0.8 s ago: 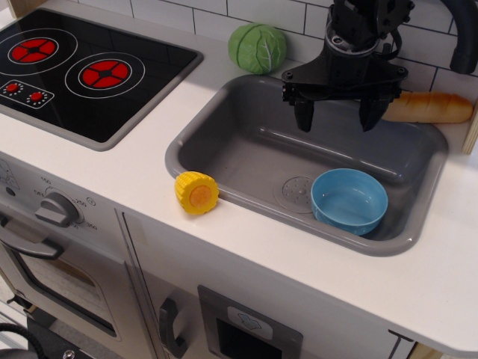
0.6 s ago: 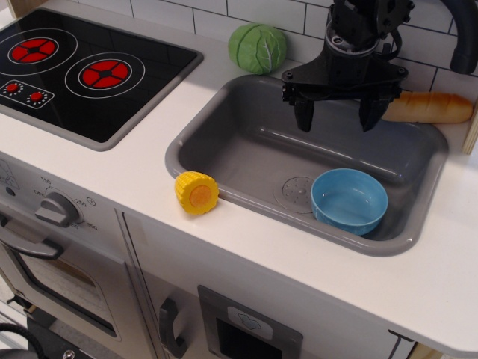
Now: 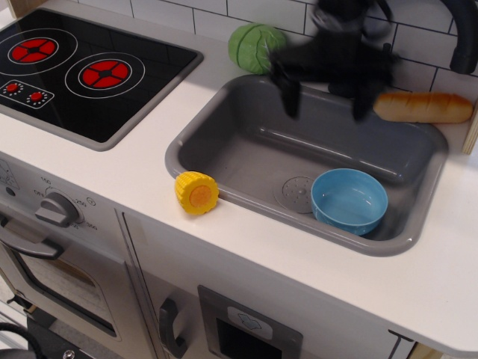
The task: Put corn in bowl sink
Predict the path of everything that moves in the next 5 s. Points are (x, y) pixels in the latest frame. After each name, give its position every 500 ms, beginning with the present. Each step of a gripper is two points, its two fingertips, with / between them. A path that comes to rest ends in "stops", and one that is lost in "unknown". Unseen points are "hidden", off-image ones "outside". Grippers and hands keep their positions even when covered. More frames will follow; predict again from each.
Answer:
yellow toy corn: (196, 193) (196, 193) (196, 193) (196, 193) (196, 193) (196, 193) (209, 181) (240, 152) (286, 143) (335, 165) (344, 189)
black robot gripper: (293, 117)/(358, 121) (203, 90)/(269, 80) (133, 117)/(202, 103) (149, 156)/(215, 142) (160, 190)/(224, 173) (165, 211)/(224, 190) (186, 201)/(235, 181) (219, 171)/(263, 152) (267, 162)/(304, 142) (320, 184)/(352, 161) (336, 199)/(373, 173)

